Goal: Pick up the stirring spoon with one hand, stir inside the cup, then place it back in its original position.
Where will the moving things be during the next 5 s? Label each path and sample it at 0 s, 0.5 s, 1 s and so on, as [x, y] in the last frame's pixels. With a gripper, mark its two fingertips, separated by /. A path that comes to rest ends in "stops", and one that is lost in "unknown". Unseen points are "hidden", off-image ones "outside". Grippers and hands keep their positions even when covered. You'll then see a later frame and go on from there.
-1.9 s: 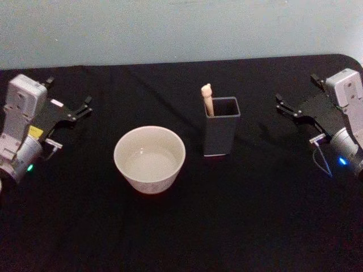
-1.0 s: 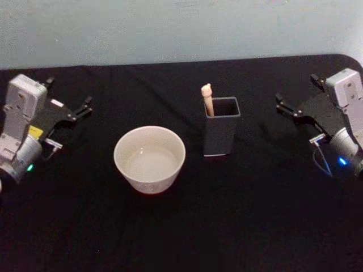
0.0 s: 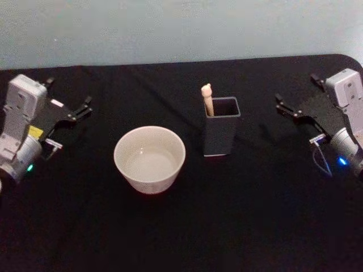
robot's right gripper: [279, 95]/[313, 77] [278, 94]/[311, 76] [262, 86]/[294, 69] [232, 100]/[260, 78] [209, 113]/[232, 89] [199, 104]/[223, 81] [194, 101]/[218, 78] [193, 102]/[216, 80] [193, 101]/[216, 80] [197, 96]/[211, 84] [203, 93]/[208, 88]

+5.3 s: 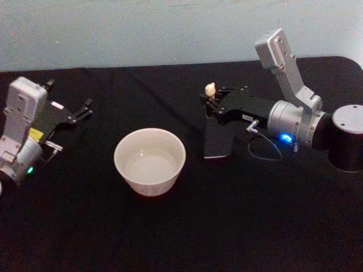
metal spoon with beige handle: [212, 114] [216, 100] [220, 78] [218, 62] [193, 72] [170, 97] [160, 118] [154, 136] [155, 140] [158, 139] [163, 141]
robot's right gripper: [203, 93]/[208, 88] [207, 81]/[212, 77] [217, 50]/[222, 46] [219, 30]/[225, 25] [190, 45]/[195, 40] [165, 75]/[170, 69] [153, 102]/[158, 95] [149, 119]/[154, 112] [149, 124]/[154, 117] [151, 120]/[156, 114] [158, 121]/[163, 115]

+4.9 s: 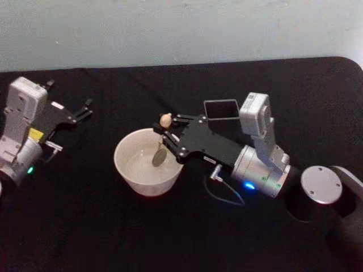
metal spoon with beige handle: [162, 140] [168, 144] [165, 156] [157, 151] [149, 144] [155, 139] [167, 138] [166, 149] [154, 153] [147, 143] [155, 143]
robot's right gripper: [157, 121]/[161, 115] [164, 125]/[168, 118] [160, 139]/[164, 132] [148, 143]/[152, 137] [142, 128]/[146, 121] [148, 117]/[153, 111] [163, 118]/[168, 112] [161, 132]/[165, 125] [149, 136]/[154, 129] [141, 126]/[145, 120] [152, 109]/[157, 104]

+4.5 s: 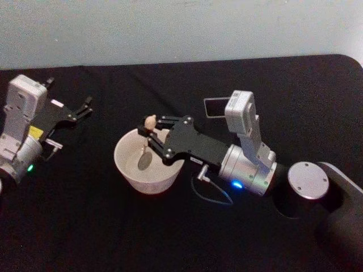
metal spoon with beige handle: [147, 143] [155, 143] [163, 142] [165, 142] [159, 141] [153, 140] [155, 132] [159, 121] [163, 111] [179, 87] [213, 63]
robot's right gripper: [141, 126]/[145, 120] [152, 109]/[157, 104] [162, 116]/[167, 110] [161, 133]/[166, 127] [147, 139]/[151, 132] [145, 123]/[149, 117] [157, 117]/[162, 112] [160, 117]/[164, 112] [161, 96]/[166, 90] [173, 68]/[179, 62] [215, 39]/[222, 34]

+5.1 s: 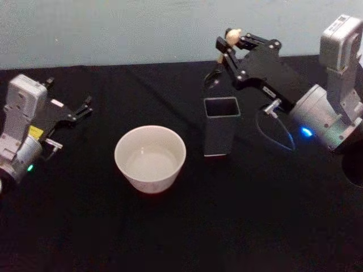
metal spoon with beige handle: [221, 59] [224, 72] [225, 85] [223, 99] [221, 109] [219, 116] [218, 119] [214, 117] [211, 115] stops
robot's right gripper: [221, 38]/[228, 33] [225, 53]/[232, 48] [221, 62]/[227, 57] [221, 76]/[227, 72] [220, 87]/[226, 83] [216, 96]/[222, 92] [216, 98]/[222, 94] [209, 101]/[227, 88] [203, 106]/[234, 84] [207, 78]/[240, 55] [261, 61]/[299, 49]

